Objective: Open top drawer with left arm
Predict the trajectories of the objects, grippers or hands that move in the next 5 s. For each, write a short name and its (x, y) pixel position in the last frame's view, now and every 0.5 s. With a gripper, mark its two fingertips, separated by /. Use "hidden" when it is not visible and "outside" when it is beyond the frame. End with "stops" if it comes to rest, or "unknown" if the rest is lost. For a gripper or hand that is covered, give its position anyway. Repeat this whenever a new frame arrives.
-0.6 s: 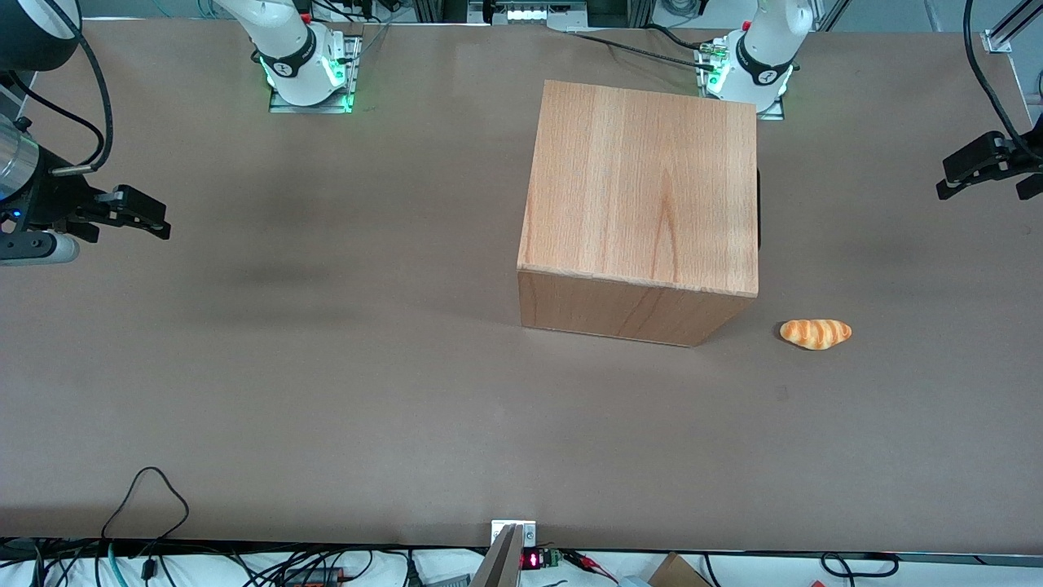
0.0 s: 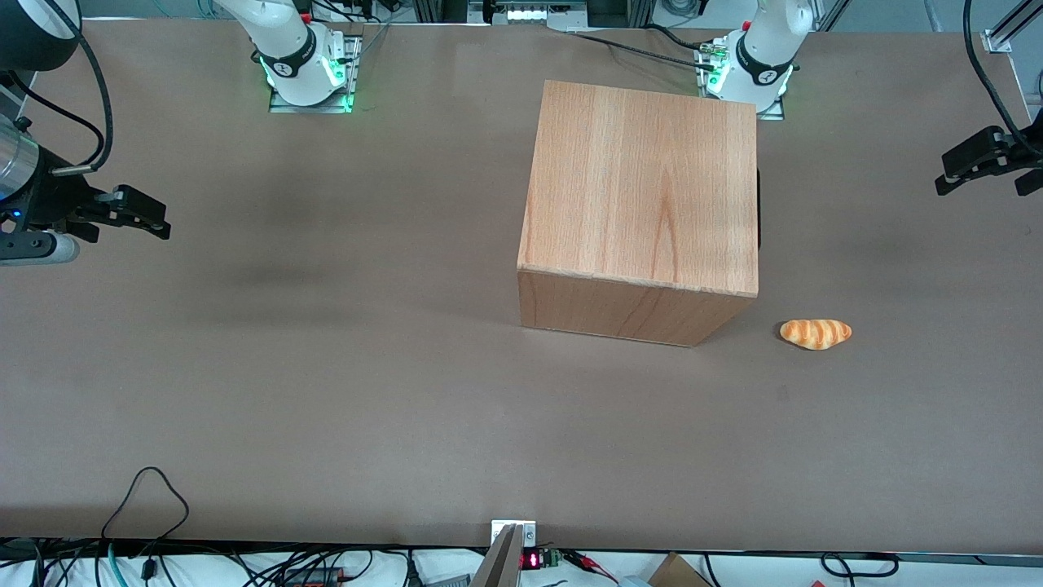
wooden top drawer: (688, 218) (688, 218) (688, 218) (688, 218) (688, 218) (688, 218) (688, 218) (688, 218) (688, 218) (690, 219) (714, 220)
right gripper: (939, 192)/(937, 179) (873, 207)/(872, 195) (808, 222)/(808, 210) (786, 223)/(786, 212) (764, 224)/(764, 213) (756, 225)/(756, 214) (755, 225)/(755, 215) (755, 225)/(755, 215) (755, 227)/(755, 218) (759, 229)/(759, 221) (783, 233)/(783, 225)

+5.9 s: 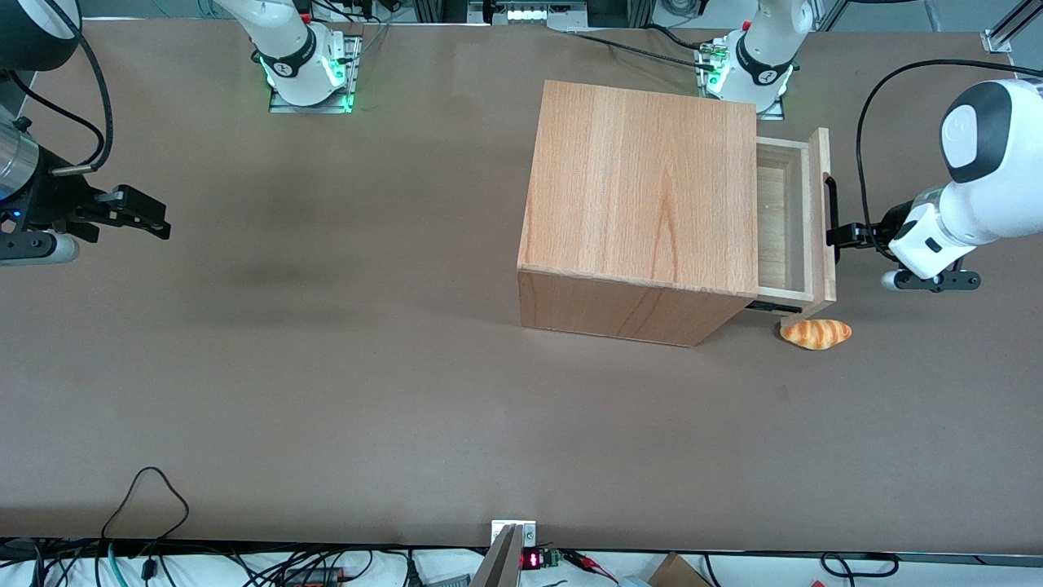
wooden top drawer: (756, 223) (775, 225) (795, 226) (812, 228) (825, 230) stops
right gripper: (828, 241)/(828, 233) (847, 245)/(847, 237) (868, 249)/(868, 240) (887, 252)/(887, 244) (905, 256)/(904, 248) (923, 264)/(921, 255) (954, 264)/(951, 253) (955, 250)/(952, 239) (938, 221)/(936, 208) (937, 212)/(935, 199) (937, 210)/(935, 197)

